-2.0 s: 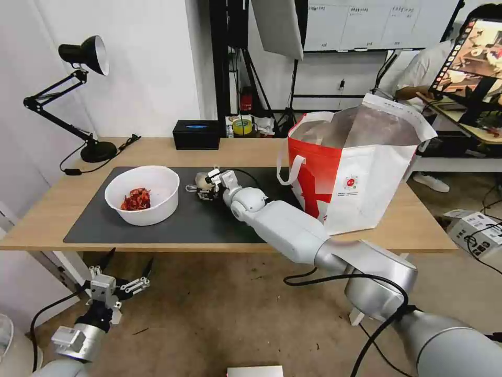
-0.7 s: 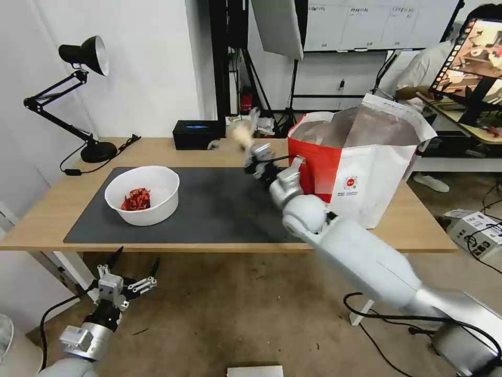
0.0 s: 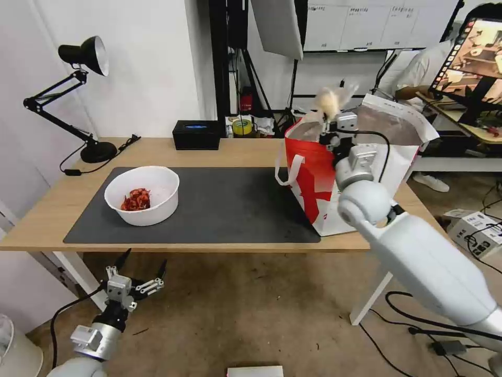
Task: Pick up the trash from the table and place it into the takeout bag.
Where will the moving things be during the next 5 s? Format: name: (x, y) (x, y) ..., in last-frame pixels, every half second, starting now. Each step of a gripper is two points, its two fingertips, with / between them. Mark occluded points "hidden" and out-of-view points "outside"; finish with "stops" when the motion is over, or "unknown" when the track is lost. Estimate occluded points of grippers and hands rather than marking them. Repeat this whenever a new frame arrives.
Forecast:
crumpled clear plastic trash: (329, 102) (341, 101) hidden hidden hidden hidden hidden hidden hidden hidden hidden
robot's left gripper: (131, 251)/(166, 260) (135, 252)/(171, 261) (137, 252)/(172, 262) (136, 252)/(172, 262) (131, 248)/(167, 257) (127, 250)/(164, 259) (128, 250)/(164, 259) (129, 252)/(165, 261) (129, 254)/(165, 263) (109, 229)/(148, 237) (99, 180)/(137, 188)
robot's right gripper: (330, 107)/(327, 108) (349, 105)/(329, 108) (366, 109)/(327, 114) (361, 110)/(321, 116) (325, 146)/(289, 156) (335, 196)/(300, 206) (342, 235)/(307, 243) (342, 245)/(307, 252) stops

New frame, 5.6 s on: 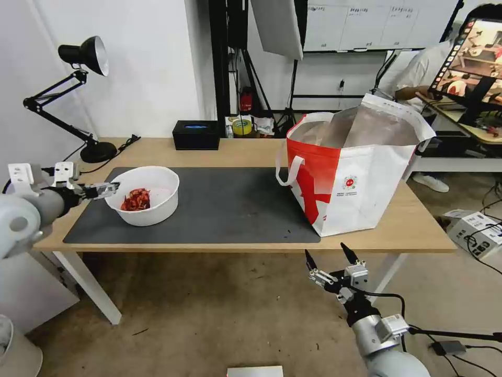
white plastic bowl with crayfish shells: (143, 196) (143, 196) (143, 196) (143, 196) (143, 196) (143, 196) (141, 196) (146, 184) (166, 156) (228, 109) (278, 83)
robot's left gripper: (81, 188)/(117, 185) (83, 197)/(115, 185) (88, 197)/(118, 185) (97, 200)/(127, 188) (97, 204)/(127, 192) (101, 201)/(123, 193) (108, 200)/(113, 198) (117, 194)/(118, 194) (138, 151)/(138, 151) (201, 99)/(201, 99) (246, 75)/(246, 75)

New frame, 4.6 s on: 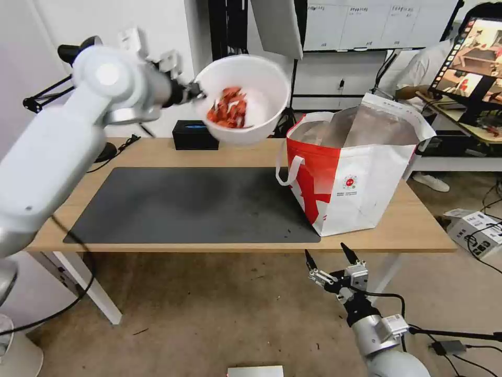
white plastic bowl with crayfish shells: (242, 100) (287, 79) (306, 82) (320, 89) (317, 105) (329, 112) (327, 135) (316, 152) (313, 159) stops
robot's left gripper: (209, 93)/(209, 93) (249, 70)/(250, 70) (267, 75)/(267, 75) (283, 85)/(283, 85) (281, 91)/(281, 91) (298, 97)/(299, 97) (299, 123)/(300, 123) (293, 124)/(313, 130) (262, 111)/(296, 113) (214, 124)/(245, 124) (163, 152)/(196, 156)

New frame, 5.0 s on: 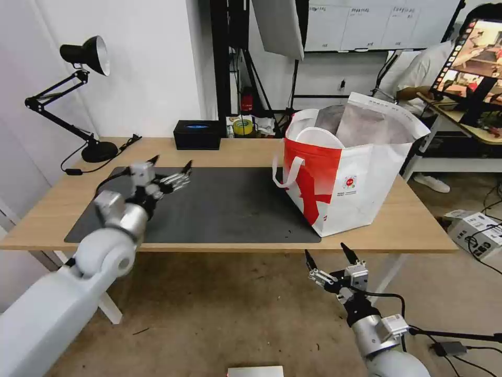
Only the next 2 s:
robot's left gripper: (163, 152)/(196, 156) (117, 179)/(154, 180) (89, 218)/(128, 217) (87, 244)/(126, 241) (93, 248)/(131, 245)

